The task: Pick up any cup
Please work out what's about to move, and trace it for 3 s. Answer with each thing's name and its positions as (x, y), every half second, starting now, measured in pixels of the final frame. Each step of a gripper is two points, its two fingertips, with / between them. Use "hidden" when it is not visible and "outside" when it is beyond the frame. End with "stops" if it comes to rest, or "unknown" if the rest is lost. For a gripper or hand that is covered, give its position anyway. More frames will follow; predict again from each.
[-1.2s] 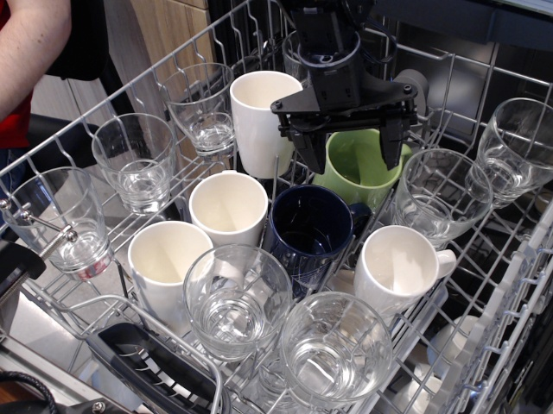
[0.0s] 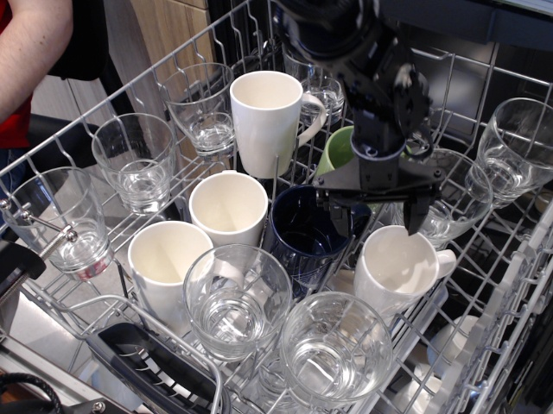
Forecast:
white mug: (399, 273) (399, 273) (399, 273) (399, 273) (402, 275) (420, 261) (441, 203)
black robot gripper: (346, 237)/(411, 234) (355, 257)/(419, 253) (356, 272)/(414, 270) (355, 282)/(403, 282) (357, 283)/(378, 277) (367, 267)/(391, 259) (384, 204)/(412, 191)

